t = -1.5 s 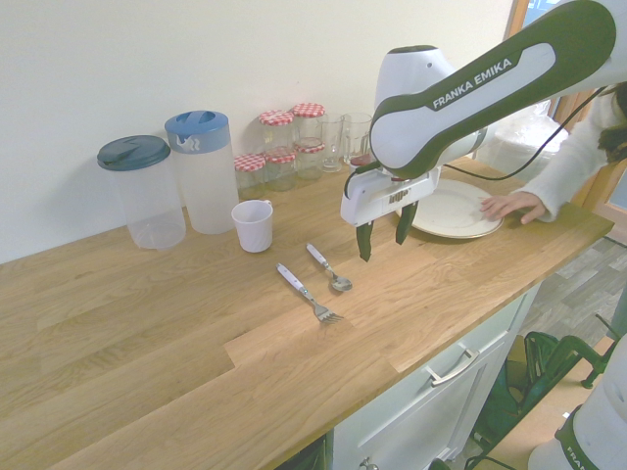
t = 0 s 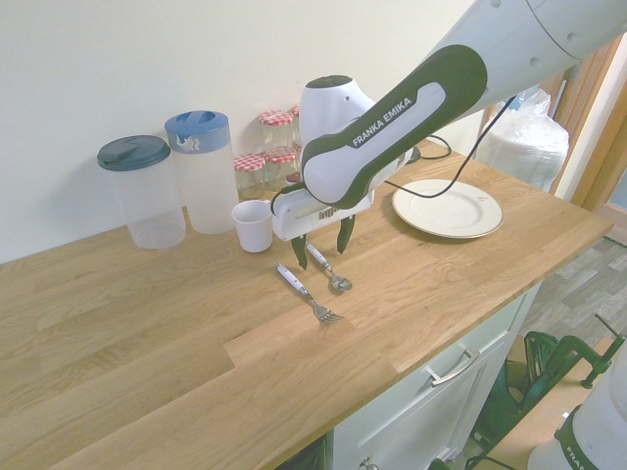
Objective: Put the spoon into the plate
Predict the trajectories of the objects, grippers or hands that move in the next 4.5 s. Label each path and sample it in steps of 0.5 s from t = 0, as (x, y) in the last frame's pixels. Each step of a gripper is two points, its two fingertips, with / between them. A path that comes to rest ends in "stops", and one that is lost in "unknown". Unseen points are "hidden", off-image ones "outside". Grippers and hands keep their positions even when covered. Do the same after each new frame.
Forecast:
white-handled spoon: (330, 268) (330, 268) (330, 268) (331, 267) (331, 266) (351, 231) (418, 197) (453, 199) (450, 205) (447, 205)
gripper: (340, 248)/(306, 263) (339, 248)/(307, 261) (327, 251)/(306, 259) (319, 253)/(311, 257) (317, 252)/(316, 252) (331, 219)/(329, 220) (403, 183)/(401, 183) (446, 191)/(445, 192) (437, 196)/(436, 197) (437, 194)/(435, 195)

